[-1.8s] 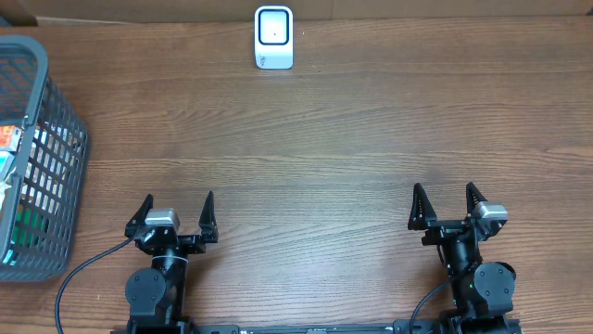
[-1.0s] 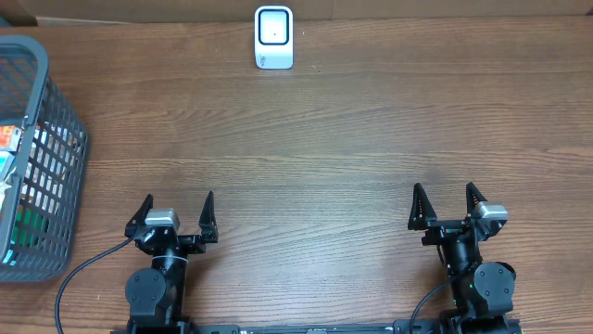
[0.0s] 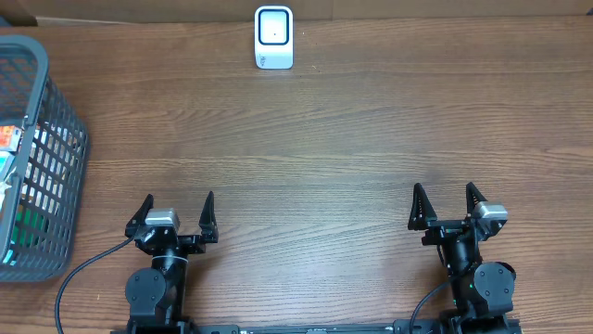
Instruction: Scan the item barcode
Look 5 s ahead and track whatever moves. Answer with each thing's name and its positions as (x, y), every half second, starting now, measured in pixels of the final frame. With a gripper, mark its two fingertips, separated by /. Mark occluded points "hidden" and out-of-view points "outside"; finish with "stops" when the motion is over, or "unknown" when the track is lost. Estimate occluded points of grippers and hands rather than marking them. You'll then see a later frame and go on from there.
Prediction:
robot's left gripper: (152, 198)/(202, 196) (152, 198)/(202, 196) (153, 198)/(203, 196) (137, 191)/(195, 194) (119, 157)/(187, 158) (147, 128)/(206, 124) (0, 117)/(49, 72) outside outside outside/(19, 205) (1, 245)/(27, 204)

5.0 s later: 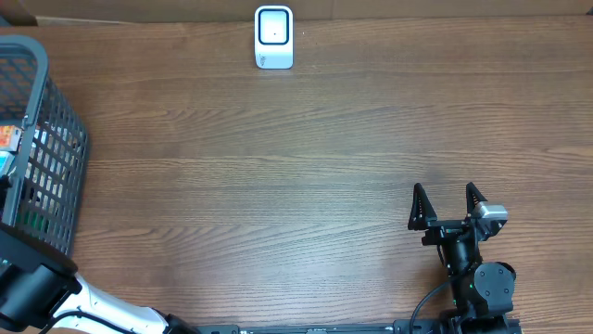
jar with green lid: (29, 224) (29, 224) (29, 224) hidden (43, 71) (183, 115) (222, 154) (211, 164) (207, 168) stops
robot's left gripper: (1, 245)/(27, 204) (24, 247)/(42, 220) (13, 237)/(29, 212) outside outside/(37, 91) (199, 130)/(230, 123) (207, 162)/(231, 154) (196, 169)/(218, 161) (184, 177)/(225, 161) (142, 116)/(194, 95) outside

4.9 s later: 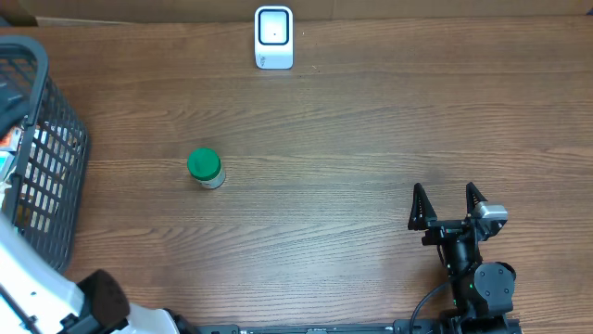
beige snack pouch with brown label: (33, 178) (33, 178) (33, 178) (33, 178) (33, 178) (33, 178) (33, 178) (30, 168) (23, 143) (9, 110) (16, 77)
robot's left gripper: outside outside outside (11, 194)/(45, 159) (4, 163)/(46, 136) (9, 164)/(53, 142) (25, 160)/(49, 149) (28, 162)/(46, 154) (2, 118)/(17, 108) outside/(1, 75) outside

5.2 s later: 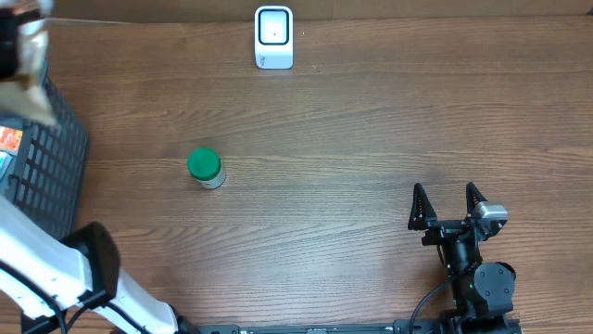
beige snack pouch with brown label: (22, 65) (211, 63) (243, 109) (275, 156) (277, 165) stops
robot's left gripper: outside/(12, 19) (211, 40)/(225, 41) (285, 105)/(296, 107) (300, 139)/(311, 141) (285, 136)/(327, 144) (215, 70)/(270, 71) (12, 86)/(53, 63) outside outside outside outside

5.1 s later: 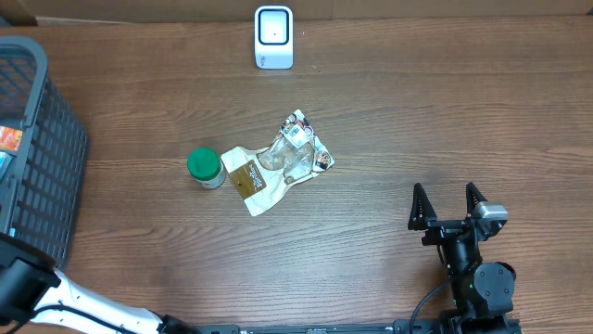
teal wipes packet: hidden hidden hidden hidden (169, 46) (315, 139) (356, 169) stops
robot's left gripper: outside outside outside outside (178, 63)/(179, 63) (328, 133)/(329, 134) (337, 149)/(369, 154) (261, 60)/(300, 56) outside/(20, 40) outside outside

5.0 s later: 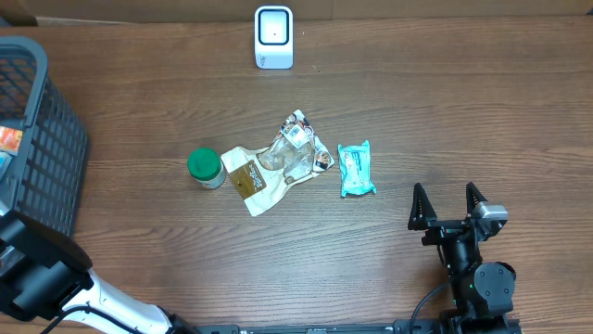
small teal and white tissue pack: (3, 165) hidden hidden hidden hidden (12, 63) (153, 88) (225, 126) (270, 166) (316, 205) (325, 213)
robot's left gripper: outside outside/(7, 135) outside/(6, 155) outside outside outside (163, 95)/(163, 95) (268, 156)/(268, 156) (310, 175)/(313, 176) (278, 133)/(321, 141) (69, 43)/(134, 23)

